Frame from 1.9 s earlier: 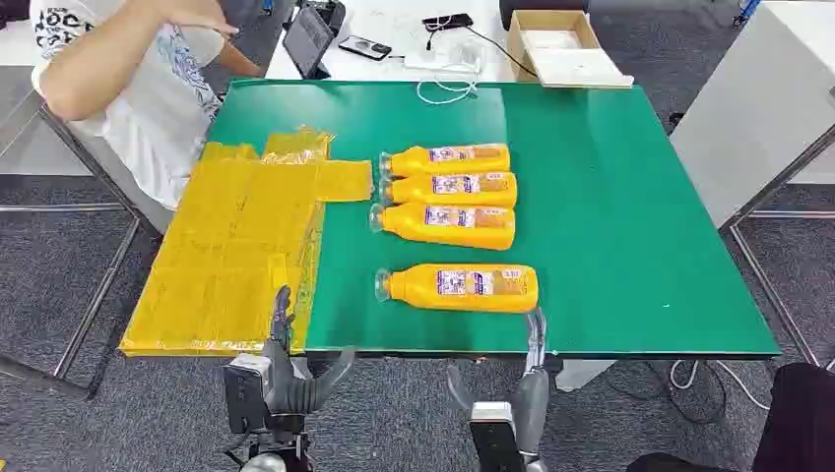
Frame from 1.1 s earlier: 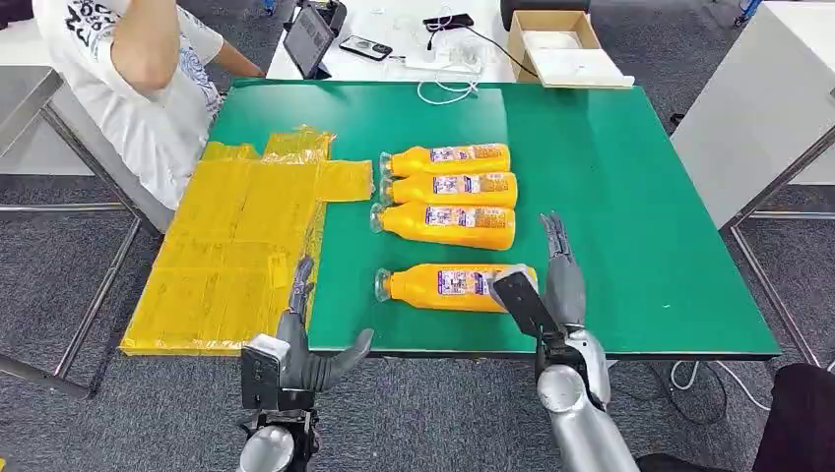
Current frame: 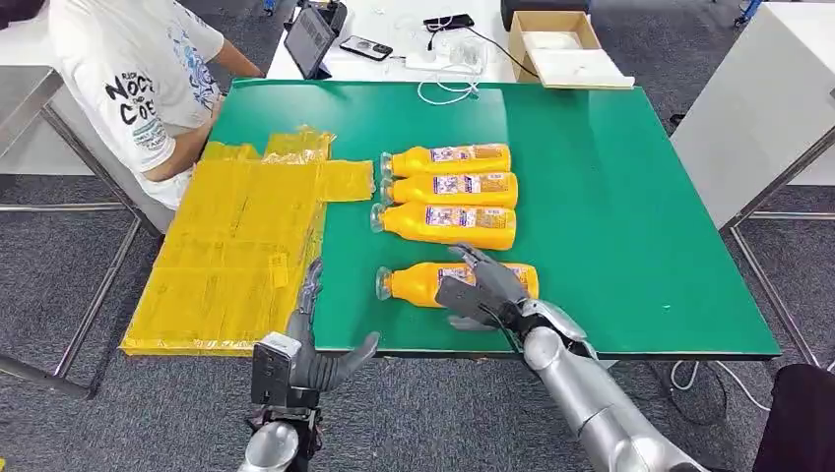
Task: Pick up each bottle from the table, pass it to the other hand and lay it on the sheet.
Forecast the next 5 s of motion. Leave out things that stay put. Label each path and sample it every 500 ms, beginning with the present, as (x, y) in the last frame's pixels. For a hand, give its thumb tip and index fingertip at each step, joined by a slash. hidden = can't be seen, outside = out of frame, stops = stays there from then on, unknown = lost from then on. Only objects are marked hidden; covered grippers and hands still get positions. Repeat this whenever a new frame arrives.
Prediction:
orange detergent bottle: (459, 286) (458, 277) (454, 273) (448, 276) (449, 268) (477, 221) (460, 217) (354, 296) (335, 312) (328, 317) (324, 321)
left robot hand: (377, 335)/(318, 259) (378, 336)/(321, 263) (379, 337)/(323, 266) (380, 339)/(326, 268) (380, 340)/(327, 270) (376, 337)/(323, 271) (378, 336)/(339, 269) (382, 340)/(351, 272) (372, 334)/(346, 259) (365, 332)/(342, 272) (361, 331)/(341, 282)
right robot hand: (449, 321)/(457, 245) (475, 314)/(486, 248) (488, 312)/(500, 252) (481, 314)/(490, 260) (477, 311)/(491, 259) (490, 282)/(535, 227) (473, 287)/(525, 225) (390, 353)/(413, 282) (367, 370)/(389, 300) (361, 375)/(381, 306) (357, 378)/(374, 306)

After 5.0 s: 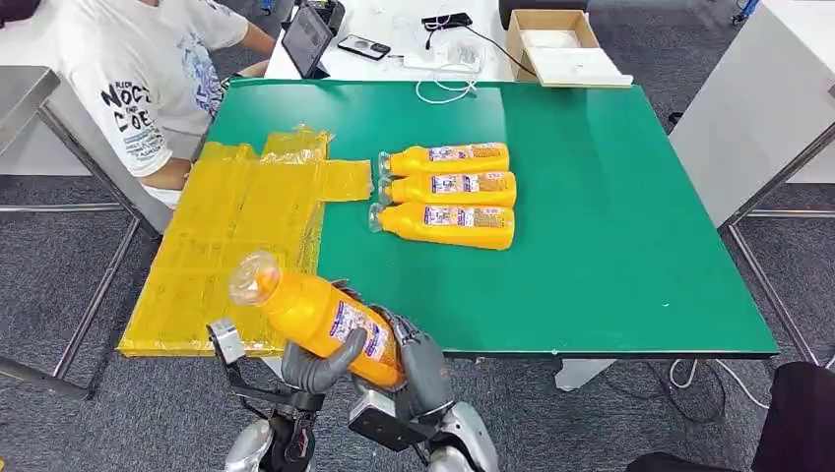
orange detergent bottle: (324, 321) (318, 302) (270, 235) (248, 223) (243, 235) (239, 249) (236, 262) (238, 265) (241, 265) (254, 176) (261, 142)
orange detergent bottle: (445, 224) (445, 224) (445, 224) (445, 224) (452, 243) (460, 267) (468, 290) stops
left robot hand: (361, 331)/(341, 282) (358, 309)/(330, 264) (308, 244)/(256, 211) (280, 239)/(248, 193) (276, 252)/(251, 200) (275, 266)/(252, 210) (274, 280)/(253, 220) (243, 249)/(207, 206) (205, 206)/(149, 186) (251, 240)/(167, 200) (299, 271)/(217, 216)
right robot hand: (357, 378)/(374, 306) (357, 381)/(387, 293) (388, 354)/(404, 261) (431, 334)/(450, 232) (446, 328)/(467, 224) (453, 323)/(475, 221) (460, 319)/(482, 217) (439, 315)/(469, 223) (411, 312)/(450, 232) (460, 303)/(500, 229) (488, 303)/(519, 232)
person's right hand: outside outside outside outside outside outside (436, 267)/(451, 283) (317, 234)/(326, 251) (170, 192)/(170, 211) (207, 143)/(213, 155) (227, 121)/(236, 132)
second person's hand: outside (825, 454)/(788, 451) (747, 435)/(708, 424) (705, 420)/(666, 409) (706, 418)/(664, 408) (715, 419)/(669, 410) (724, 420)/(674, 412) outside outside outside (821, 465)/(795, 464)

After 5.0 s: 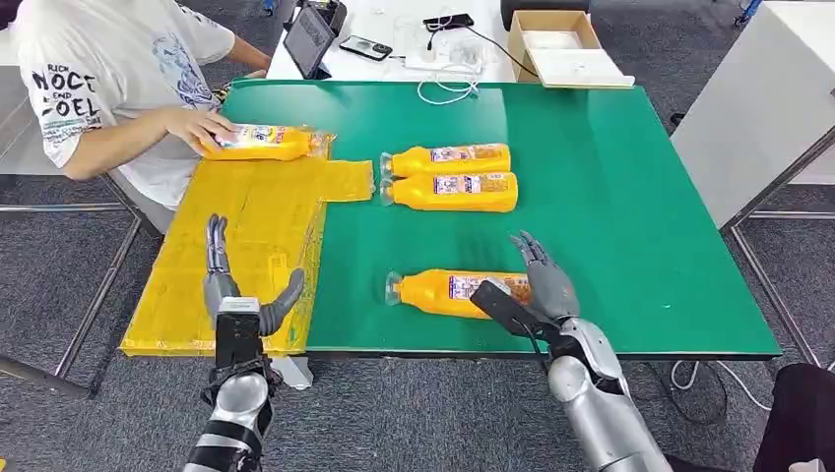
orange detergent bottle: (470, 295) (465, 292) (462, 286) (449, 283) (436, 280) (423, 278) (460, 234) (420, 249) (371, 277) stops
orange detergent bottle: (451, 190) (451, 190) (451, 190) (451, 190) (451, 190) (451, 190) (451, 190) (459, 198) (468, 276) (470, 295) (470, 295)
left robot hand: (299, 271)/(217, 216) (324, 279)/(252, 222) (341, 283)/(277, 222) (347, 288)/(285, 226) (353, 292)/(293, 230) (359, 297)/(301, 235) (358, 296)/(314, 239) (357, 298)/(320, 244) (355, 308)/(322, 256) stops
right robot hand: (488, 303)/(519, 232) (487, 317)/(508, 244) (497, 317)/(510, 246) (490, 319)/(502, 254) (482, 322)/(494, 262) (475, 325)/(485, 270) (489, 299)/(525, 242) (454, 316)/(490, 250) (409, 343)/(439, 274) (401, 347)/(435, 280) (398, 349)/(432, 283)
person's right hand: (227, 121)/(236, 132) (196, 64)/(203, 83) (214, 86)/(226, 93) (213, 87)/(225, 93) (212, 88)/(225, 94) (211, 89)/(224, 95) (331, 131)/(343, 146) (414, 175)/(425, 187) (429, 250)/(441, 264) (312, 103)/(325, 119) (190, 51)/(205, 53)

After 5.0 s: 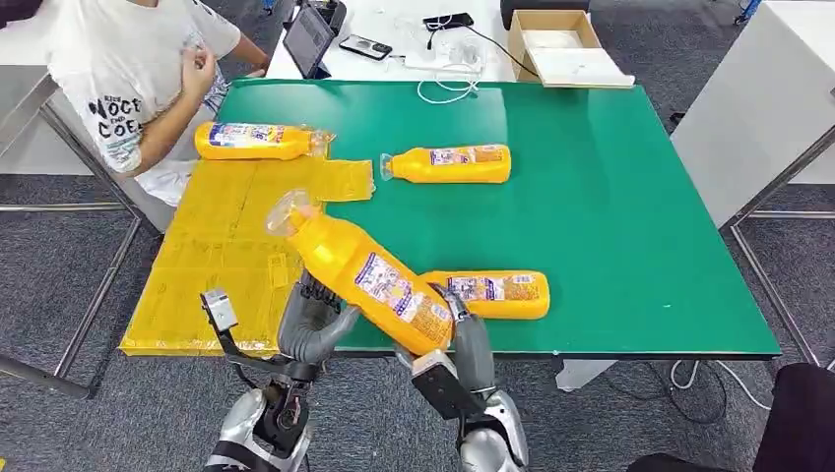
orange detergent bottle: (368, 278) (360, 281) (351, 285) (339, 290) (326, 296) (313, 303) (311, 296) (253, 224) (247, 211) (237, 256) (239, 270)
left robot hand: (356, 306)/(322, 256) (363, 312)/(333, 250) (369, 318)/(344, 245) (367, 319)/(344, 252) (363, 318)/(342, 262) (358, 317)/(340, 272) (357, 309)/(332, 265) (305, 233)/(252, 209) (276, 234)/(232, 195) (252, 281)/(238, 228) (256, 295)/(248, 241)
right robot hand: (398, 349)/(432, 283) (392, 351)/(424, 285) (386, 352)/(416, 288) (379, 354)/(408, 291) (371, 358)/(398, 294) (363, 361)/(389, 298) (354, 370)/(378, 294) (351, 355)/(377, 266) (422, 325)/(438, 232) (458, 303)/(506, 210) (443, 290)/(527, 205)
person's right hand: (190, 51)/(205, 53) (204, 69)/(215, 71) (217, 88)/(226, 88) outside outside outside outside outside (210, 107)/(219, 108) (205, 92)/(221, 99) (193, 82)/(217, 91)
second person's hand: outside outside outside outside outside outside outside (788, 456)/(749, 456) (720, 453)/(681, 443) (704, 451)/(667, 439) (718, 445)/(673, 437)

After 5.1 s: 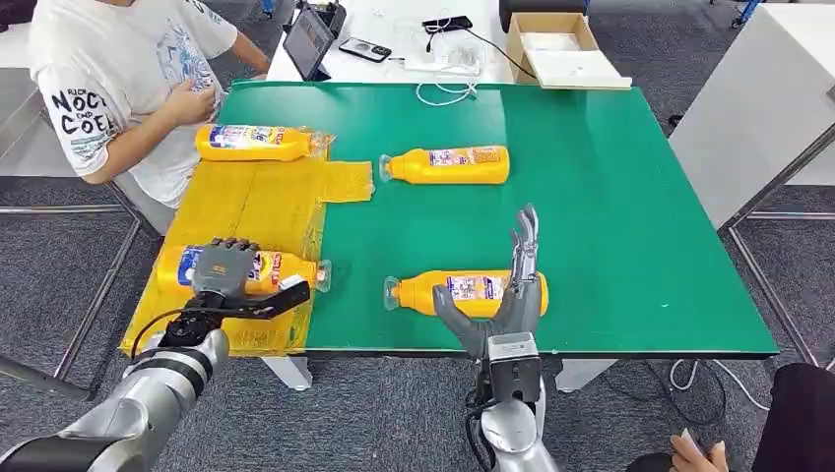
orange detergent bottle: (240, 271) (254, 270) (255, 271) (253, 255) (253, 186) (253, 172) stops
orange detergent bottle: (470, 295) (470, 295) (470, 295) (470, 295) (470, 295) (470, 295) (470, 293) (467, 289) (466, 283) (467, 275) (499, 220)
left robot hand: (258, 296)/(250, 243) (281, 291)/(270, 227) (294, 261)/(266, 218) (271, 245)/(210, 204) (265, 251)/(180, 201) (284, 259)/(200, 202) (315, 266)/(242, 201) (327, 271)/(259, 204) (333, 273)/(268, 208) (339, 275)/(277, 211) (355, 288)/(303, 229)
right robot hand: (438, 288)/(528, 205) (428, 288)/(513, 209) (418, 296)/(494, 216) (414, 308)/(476, 226) (456, 310)/(494, 234) (477, 314)/(505, 250) (484, 316)/(503, 248) (489, 315)/(507, 246) (492, 314)/(509, 252) (493, 314)/(509, 263) (510, 279)/(557, 226)
person's right hand: (190, 81)/(215, 90) (186, 98)/(207, 109) (187, 160)/(196, 178) (196, 223)/(196, 254) (191, 153)/(204, 177) (190, 158)/(199, 175) outside outside outside outside (155, 64)/(174, 70)
second person's hand: (722, 443)/(675, 437) (729, 450)/(684, 442) (735, 442)/(693, 433) outside outside outside outside (814, 462)/(785, 464) outside outside outside

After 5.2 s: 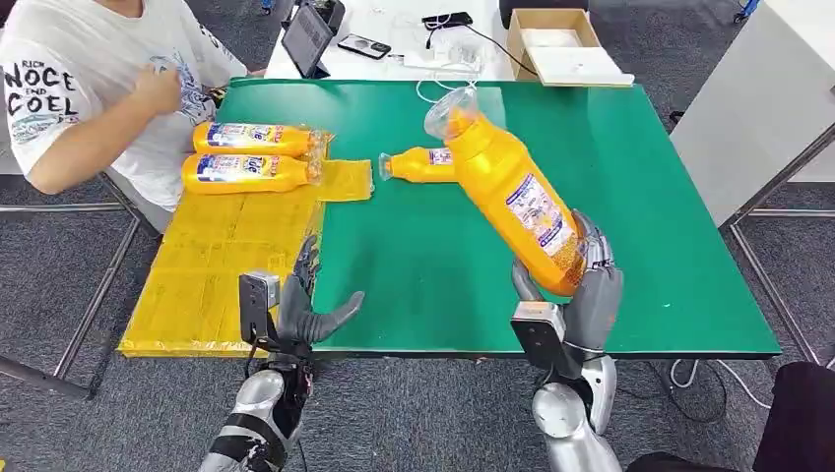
orange detergent bottle: (511, 198) (460, 233) (409, 268) (385, 285) (370, 295) (342, 310) (333, 318) (331, 311) (300, 254) (237, 193) (235, 198)
orange detergent bottle: (447, 163) (459, 211) (470, 259) (475, 282) stops
left robot hand: (361, 293)/(313, 236) (358, 300)/(317, 239) (355, 308)/(322, 243) (356, 315)/(331, 235) (357, 323)/(339, 230) (357, 332)/(342, 242) (360, 334)/(343, 260) (363, 322)/(340, 273) (341, 260)/(305, 228) (277, 203)/(229, 167) (261, 215)/(230, 167)
right robot hand: (517, 265)/(577, 211) (474, 294)/(522, 237) (431, 323)/(467, 262) (410, 340)/(440, 276) (396, 350)/(422, 285) (373, 364)/(389, 296) (364, 371)/(375, 300) (361, 375)/(374, 297) (358, 373)/(386, 273) (410, 336)/(438, 232) (453, 323)/(485, 213)
person's right hand: (155, 64)/(174, 70) (268, 146)/(285, 156) (380, 228)/(396, 242) (399, 205)/(417, 220) (325, 131)/(344, 143) (205, 86)/(218, 88) (154, 70)/(167, 73) (161, 77)/(174, 85) (200, 96)/(214, 103) (205, 94)/(217, 100) (202, 83)/(215, 86)
second person's hand: outside outside outside outside outside outside outside outside outside (742, 442)/(700, 431) (703, 445)/(664, 433)

